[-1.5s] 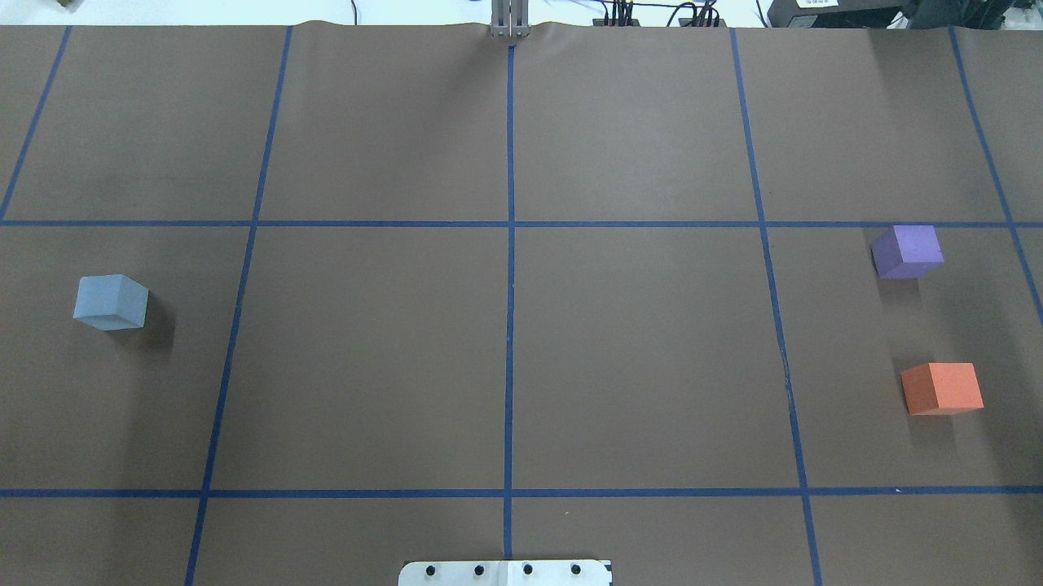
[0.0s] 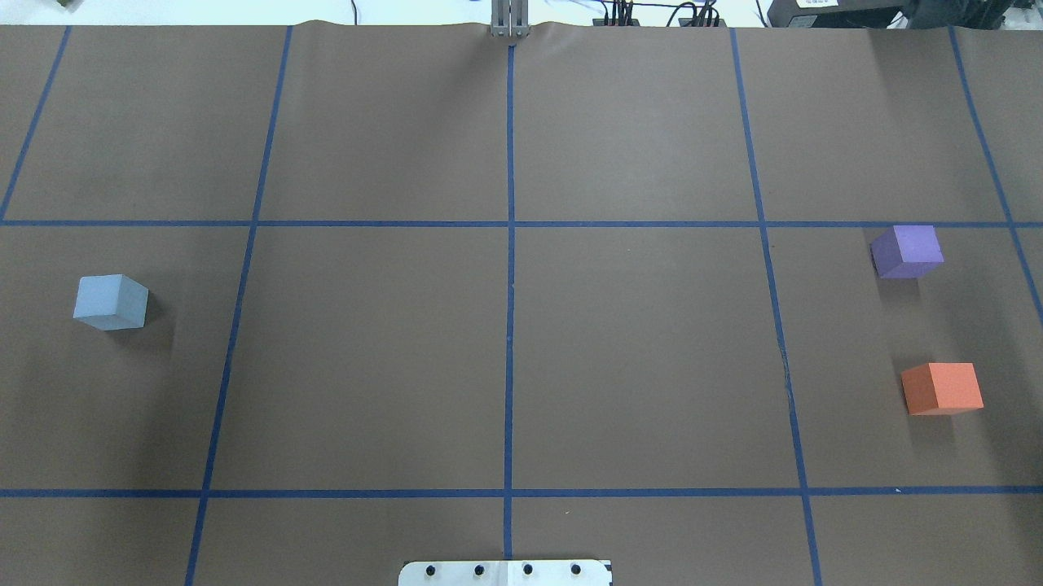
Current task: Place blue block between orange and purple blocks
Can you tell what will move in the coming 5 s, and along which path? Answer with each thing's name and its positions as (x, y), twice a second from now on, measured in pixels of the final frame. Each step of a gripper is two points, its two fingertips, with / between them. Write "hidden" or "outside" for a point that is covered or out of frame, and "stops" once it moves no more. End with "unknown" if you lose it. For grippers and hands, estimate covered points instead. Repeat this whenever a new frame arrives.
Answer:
light blue block: (111, 303) (111, 303) (111, 303) (111, 303) (111, 303) (112, 302) (123, 297) (160, 295) (281, 305) (402, 314) (483, 324)
robot's left gripper: outside outside outside/(0, 242) (44, 268)/(99, 265) (76, 288)/(133, 285) (87, 301)/(145, 301) (103, 305)/(146, 307) (140, 286)/(173, 288) (246, 278)/(282, 278) (416, 322)/(453, 320) (476, 334)/(514, 333)

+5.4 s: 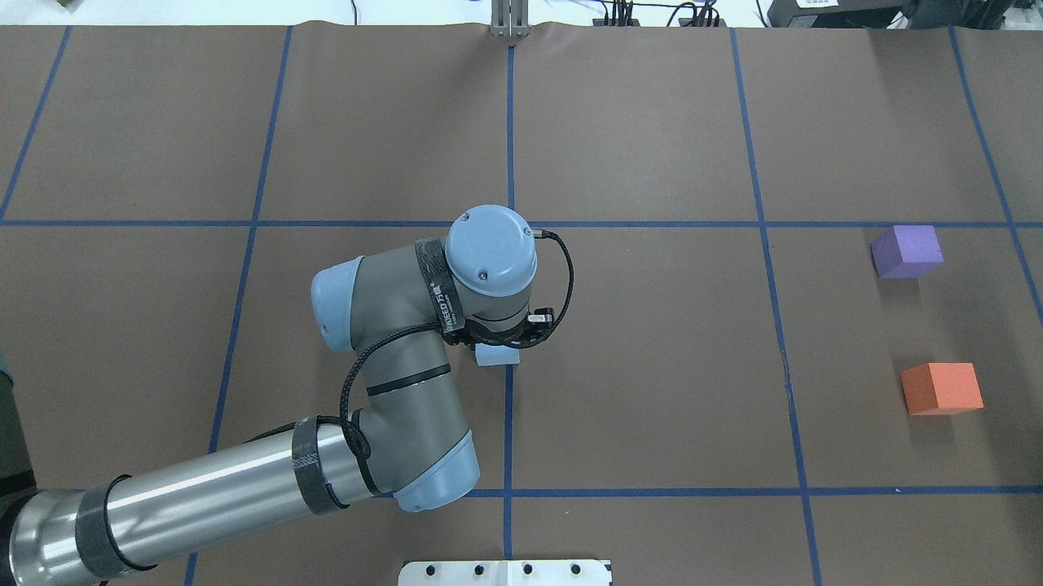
robot's left gripper: (470, 338)/(526, 337) (463, 314)/(527, 315) (348, 273)/(416, 284) (143, 214)/(207, 238) outside outside outside outside outside outside outside
robot's right gripper: outside outside outside (951, 225)/(1011, 225) (766, 234)/(829, 242) (583, 269)/(653, 276) (471, 290)/(539, 291) (458, 317)/(522, 315) (465, 334)/(528, 332) (468, 346)/(526, 344) (485, 328)/(522, 327)

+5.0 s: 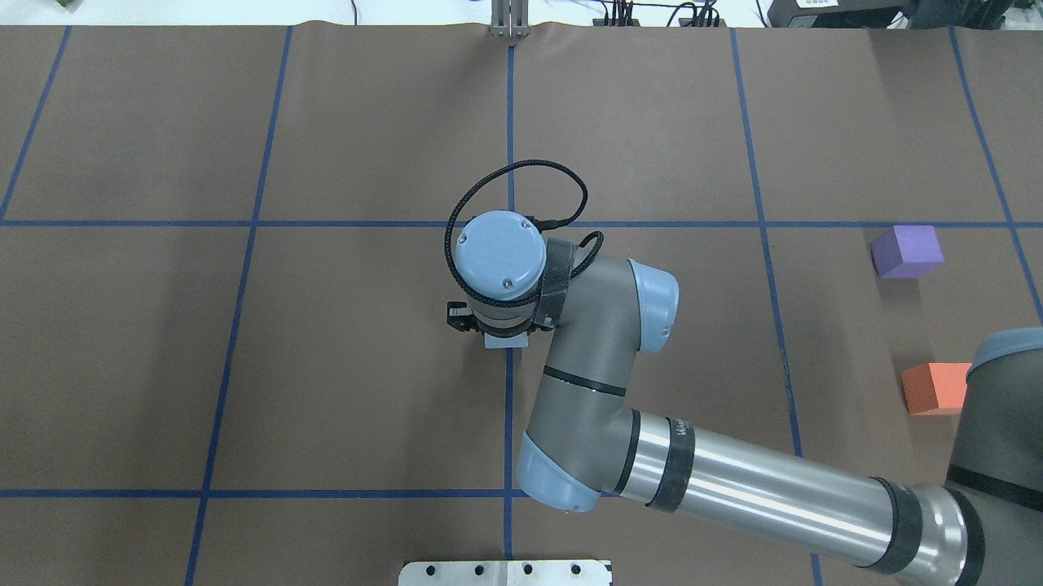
light blue block: (505, 321) (633, 258) (808, 227) (935, 251) (946, 283) (925, 313) stops
robot's right gripper: (485, 327)/(523, 327) (600, 265)/(641, 262) (827, 233)/(868, 227) (939, 270)/(977, 269) (916, 292)/(949, 295) (899, 321)/(932, 323) (894, 321)/(950, 321) (979, 303)/(1037, 296) outside outside outside

